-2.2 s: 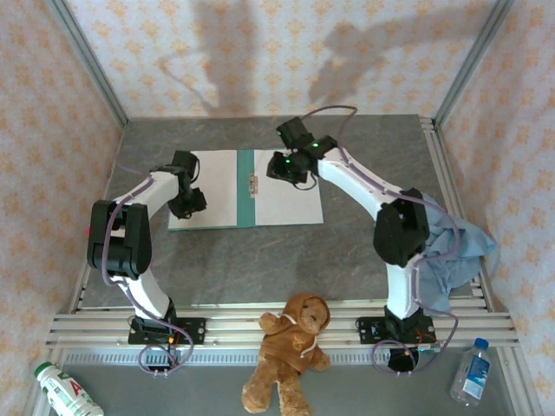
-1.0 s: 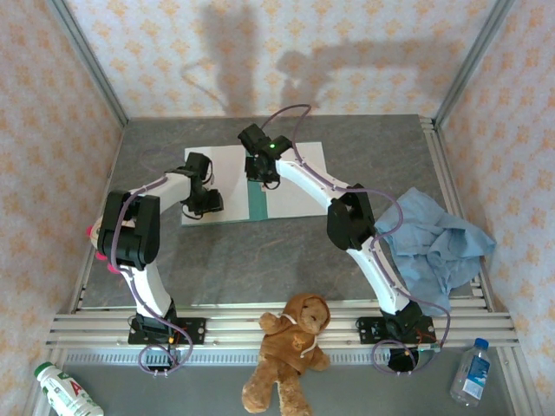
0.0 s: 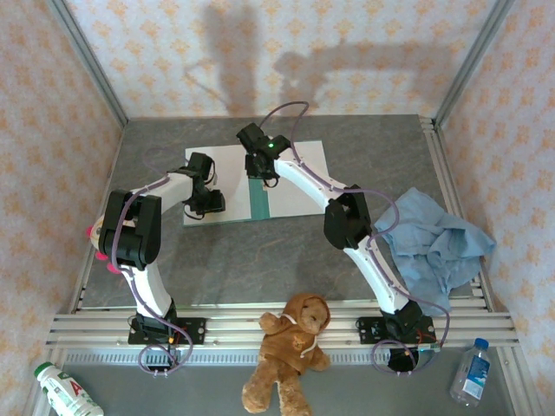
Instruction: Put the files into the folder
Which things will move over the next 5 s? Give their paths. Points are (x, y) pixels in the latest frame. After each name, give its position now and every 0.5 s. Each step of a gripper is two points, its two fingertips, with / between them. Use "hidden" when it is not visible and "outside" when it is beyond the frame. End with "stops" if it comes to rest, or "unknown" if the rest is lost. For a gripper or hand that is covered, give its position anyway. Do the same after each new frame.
robot's right gripper: (256, 173)/(262, 173) (259, 177)/(263, 177) (258, 173)/(263, 174) (259, 174)/(263, 174) (260, 175)/(263, 175) (261, 176)/(263, 176) (263, 178)/(264, 178) (265, 185)/(266, 185) stops

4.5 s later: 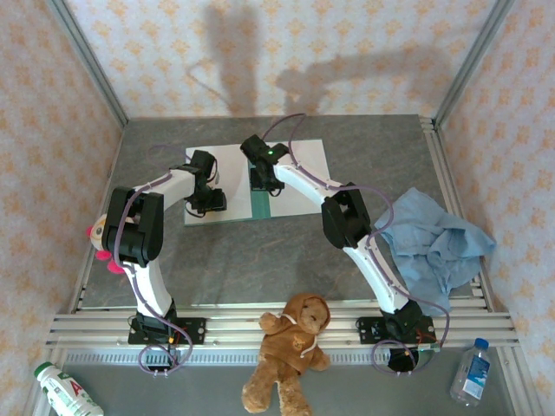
robot's right gripper: (266, 187)/(267, 187) (267, 187)/(268, 187) (268, 188)/(269, 188) (268, 188)/(269, 188) (269, 187)/(270, 187) (274, 186)/(275, 186) (278, 175)/(280, 175) (265, 166)/(269, 167) (260, 171)/(265, 172) stops

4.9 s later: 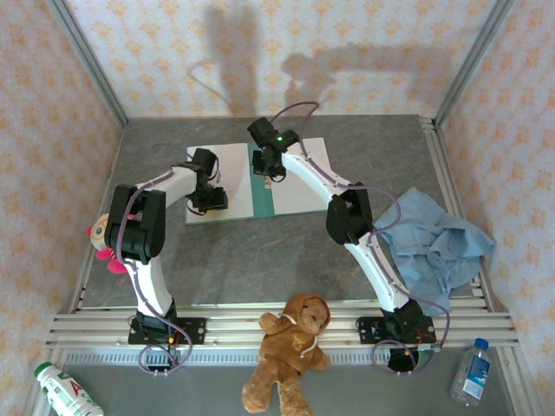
robot's right gripper: (261, 171)/(266, 172) (259, 172)/(264, 173) (262, 173)/(265, 174) (264, 175)/(265, 175) (264, 178)/(266, 178) (267, 182)/(267, 182) (268, 184)/(268, 184) stops

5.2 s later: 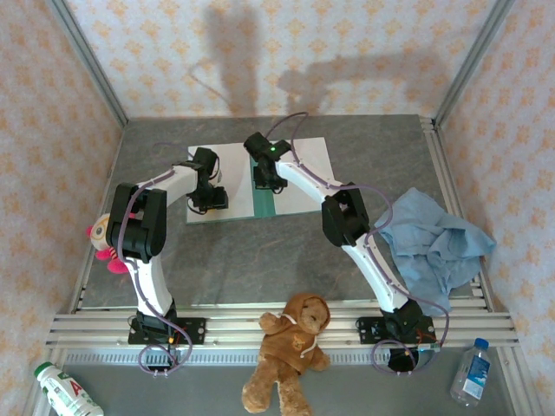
robot's left gripper: (214, 208)/(223, 207) (214, 208)/(223, 207) (212, 207)/(223, 207) (196, 189)/(219, 187) (178, 209)/(199, 201) (176, 217)/(200, 205) (181, 222)/(199, 212) (183, 222)/(197, 212) (190, 215)/(201, 206) (192, 209)/(202, 200) (194, 197)/(198, 193)
robot's right gripper: (268, 186)/(270, 186) (271, 184)/(275, 184) (273, 168)/(278, 169) (306, 170)/(311, 171) (325, 187)/(329, 188) (324, 188)/(328, 190) (324, 192)/(328, 193) stops

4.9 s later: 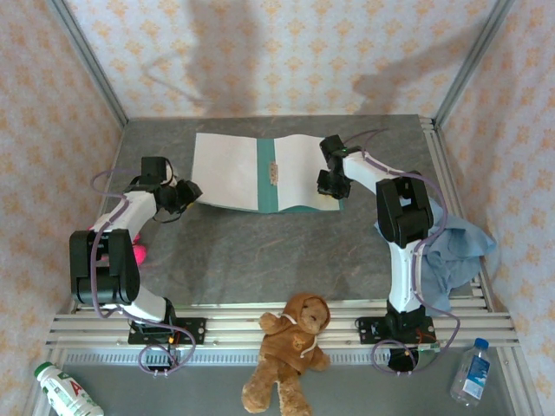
teal folder with metal clip: (266, 173) (262, 172) (260, 172) (267, 177) (276, 180) (277, 183) (277, 187) (277, 188) (280, 188) stops
white paper sheet: (304, 172) (301, 176) (296, 180) (289, 187) (284, 190) (284, 190) (283, 191) (283, 191) (287, 190) (292, 188) (292, 188)
robot's left gripper: (194, 199)/(199, 194) (194, 187)/(194, 187) (192, 175)/(192, 175) (220, 172)/(220, 172) (272, 191)/(274, 192) (294, 205)/(314, 216) (234, 194)/(261, 195) (226, 207)/(251, 202) (236, 218)/(261, 212) (238, 211)/(264, 207) (171, 180)/(205, 175)
robot's right gripper: (325, 194)/(330, 196) (325, 195)/(333, 197) (328, 181)/(338, 185) (338, 200)/(348, 204) (348, 199)/(357, 203) (351, 201)/(360, 205) (347, 203)/(356, 208) (340, 205)/(348, 209) (338, 204)/(347, 208) (340, 200)/(350, 204) (372, 163)/(396, 172)

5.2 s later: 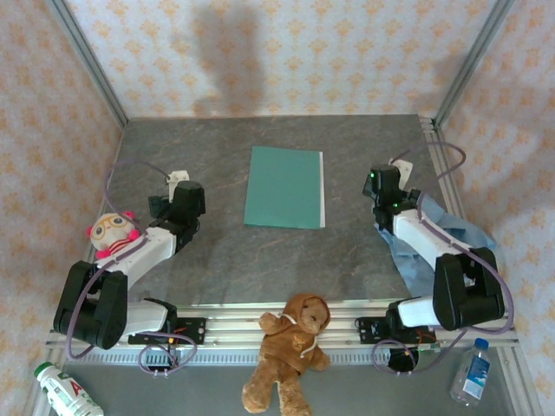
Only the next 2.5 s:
robot's right gripper: (379, 181)/(409, 190) (395, 179)/(424, 190) (392, 181)/(422, 192) (377, 195)/(406, 203) stops

